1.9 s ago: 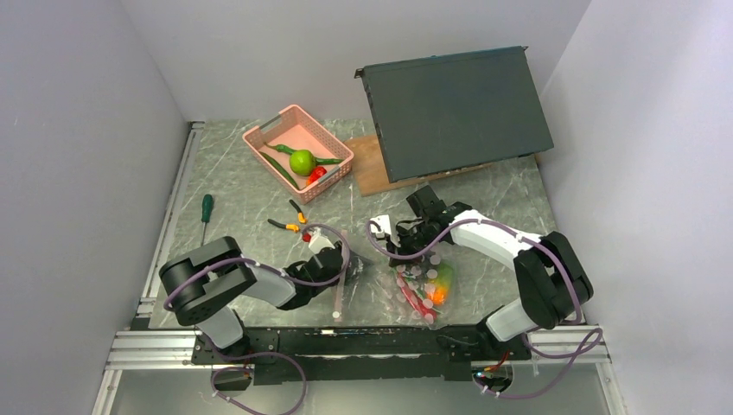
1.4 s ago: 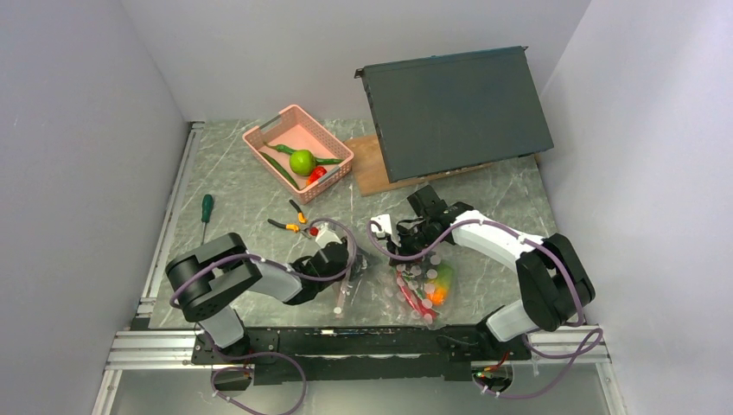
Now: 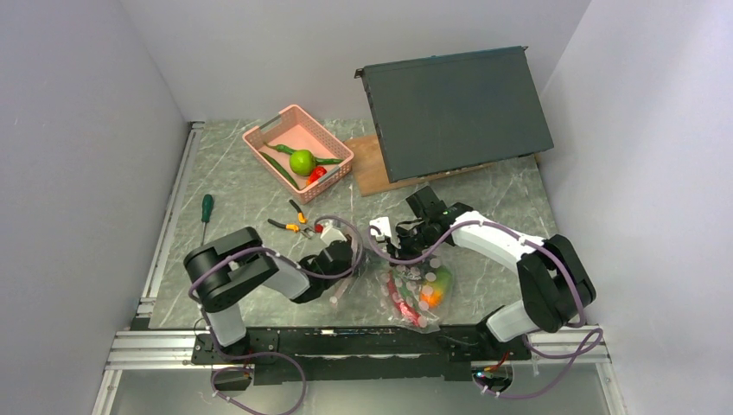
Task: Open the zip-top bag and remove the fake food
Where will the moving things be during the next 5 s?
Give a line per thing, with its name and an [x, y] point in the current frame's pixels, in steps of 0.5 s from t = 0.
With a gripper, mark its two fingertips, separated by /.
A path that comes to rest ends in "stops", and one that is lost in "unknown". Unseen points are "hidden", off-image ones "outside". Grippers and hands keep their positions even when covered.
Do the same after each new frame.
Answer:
long green chili pepper: hidden hidden [379, 281] [389, 286] [387, 285] [370, 268] [347, 238] [319, 202] [293, 161] [285, 149] [281, 154]
robot's left gripper: [380, 255]/[380, 255] [361, 254]/[361, 254] [355, 249]/[355, 249] [375, 250]/[375, 250] [371, 246]/[371, 246] [354, 238]/[354, 238] [327, 207]/[327, 207] [292, 170]/[292, 170] [265, 127]/[265, 127] [260, 114]/[260, 114] [261, 122]/[261, 122]
robot's right gripper: [390, 264]/[390, 264] [397, 255]/[397, 255] [397, 251]/[397, 251] [396, 255]/[396, 255] [399, 250]/[399, 250] [399, 250]/[399, 250] [399, 252]/[399, 252] stops

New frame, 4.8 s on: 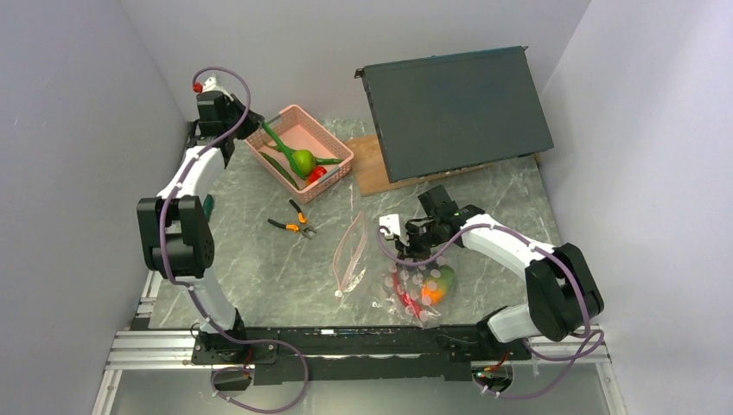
long green chili pepper: [283, 148] [283, 158] [286, 165] stops
dark grape bunch: [411, 265] [412, 265] [412, 265] [412, 264] [412, 263] [410, 261] [410, 261] [404, 251] stops
red chili pepper: [404, 296] [405, 296] [405, 297] [404, 296] [404, 292] [404, 292] [404, 291] [414, 287] stops
orange-green mango: [439, 285] [439, 285] [440, 285] [439, 287] [436, 287] [436, 287] [436, 288] [434, 273] stops
robot's left gripper: [261, 118]/[261, 118] [257, 135]/[273, 125] [243, 144]/[269, 135] [302, 221]/[321, 225] [319, 252]/[334, 259] [341, 261]/[355, 267] [350, 267]/[350, 267] [360, 286]/[360, 286] [368, 288]/[376, 296] [344, 282]/[347, 284] [353, 286]/[354, 286]
robot's right gripper: [398, 257]/[398, 257] [398, 258]/[398, 258] [399, 259]/[399, 259] [403, 267]/[401, 254] [421, 275]/[417, 249] [426, 277]/[428, 251] [427, 266]/[430, 253] [424, 237]/[424, 237] [421, 248]/[423, 233] stops

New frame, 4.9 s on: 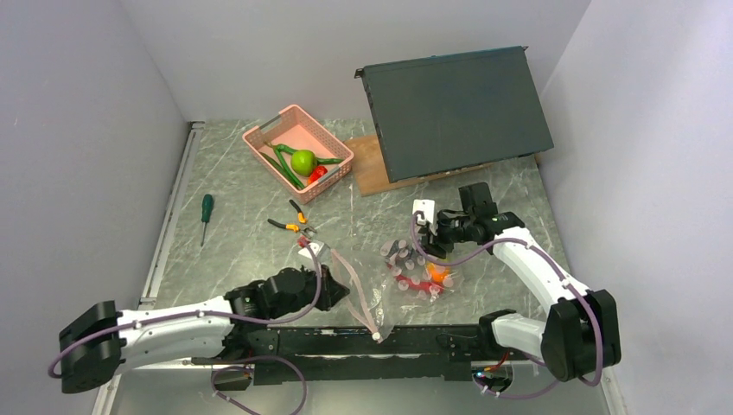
clear zip-top bag: [396, 285] [398, 284] [400, 282] [398, 280] [400, 279] [402, 276] [401, 272] [397, 270] stops
red chili pepper: [417, 283] [417, 282] [416, 281] [415, 280] [417, 280] [416, 280] [412, 282] [408, 284] [406, 284] stops
robot's left gripper: [348, 289]/[348, 289] [365, 279]/[366, 280] [370, 273]/[370, 273] [374, 268]/[375, 269] [374, 267]/[374, 267] [380, 266]/[382, 267] [380, 264]/[389, 264] [374, 265]/[387, 263] [378, 261]/[391, 259] [381, 257]/[392, 255] [387, 253]/[395, 252]
robot's right gripper: [417, 250]/[418, 234] [411, 257]/[413, 237] [409, 251]/[409, 249] [400, 252]/[400, 252] [399, 266]/[396, 240] [390, 262]/[390, 262] [384, 261]/[384, 261] [401, 249]/[400, 235] [405, 254]/[407, 241] [404, 254]/[404, 249] [404, 255]/[405, 251]

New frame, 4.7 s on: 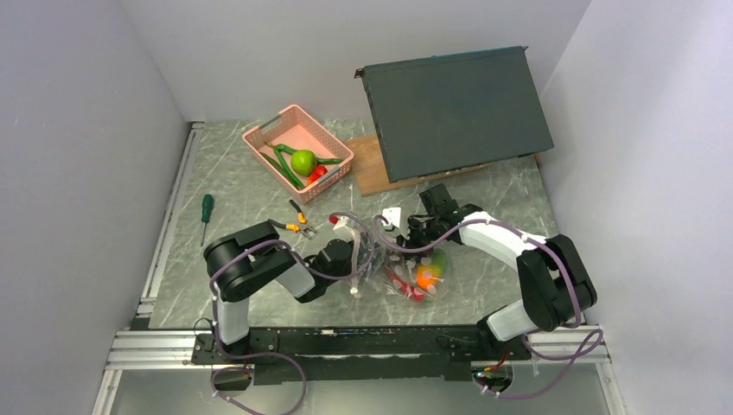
dark grape bunch: [391, 253] [387, 254] [384, 255] [378, 255] [372, 256] [364, 254] [352, 250] [343, 245] [335, 239] [328, 229] [322, 219]
red chili pepper: [403, 284] [397, 285] [392, 285] [392, 284] [392, 282] [389, 279] [384, 275] [379, 272] [375, 270] stops
robot's left gripper: [384, 256]/[395, 254] [387, 253]/[387, 253] [374, 254]/[374, 254] [368, 254]/[368, 254] [360, 256]/[360, 256] [350, 253]/[350, 253] [335, 249]/[335, 249] [327, 250]/[327, 250] [323, 241]/[323, 241] [316, 231]/[316, 231] [309, 222]/[309, 222]

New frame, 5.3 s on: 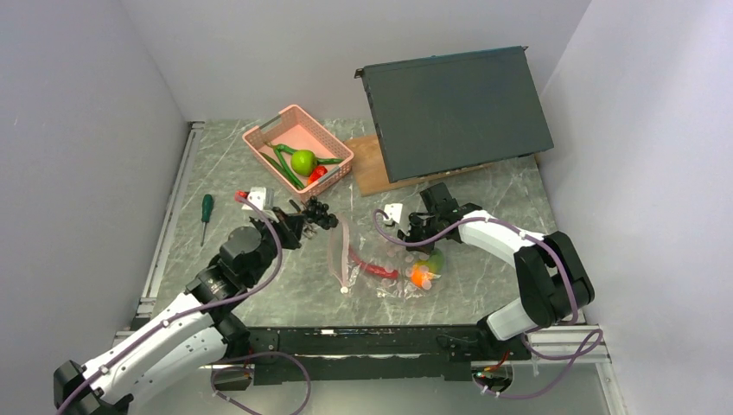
dark grape bunch: [318, 213] [300, 185] [288, 156] [280, 147] [275, 154] [277, 150] stops
robot's left gripper: [304, 213]/[304, 213] [286, 183]/[286, 183] [277, 149]/[277, 149] [273, 134]/[273, 134] [264, 139]/[274, 136] [259, 138]/[278, 132] [232, 155]/[256, 144] [275, 199]/[294, 197] [294, 239]/[311, 235] [315, 256]/[328, 252] [332, 258]/[343, 256]

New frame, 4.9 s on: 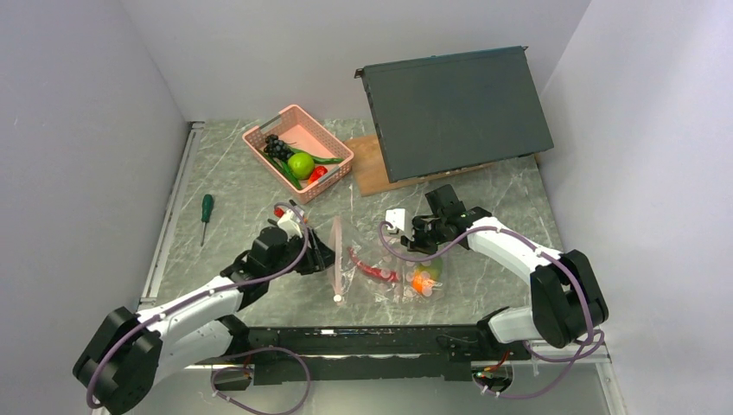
clear zip-top bag: [387, 265] [388, 266] [387, 266] [390, 268] [394, 270] [397, 268] [397, 271] stops
red chili pepper: [372, 269] [374, 271] [375, 272] [378, 275] [382, 279] [389, 281] [386, 290] [382, 291] [385, 289] [388, 292] [374, 290]
robot's left gripper: [330, 259]/[341, 257] [332, 254]/[344, 253] [321, 250]/[333, 249] [340, 257]/[350, 256] [349, 266]/[360, 264] [362, 268]/[373, 264] [371, 268]/[373, 268] [361, 267]/[367, 266] [357, 267]/[370, 266] [368, 276]/[379, 274] [367, 272]/[368, 271]

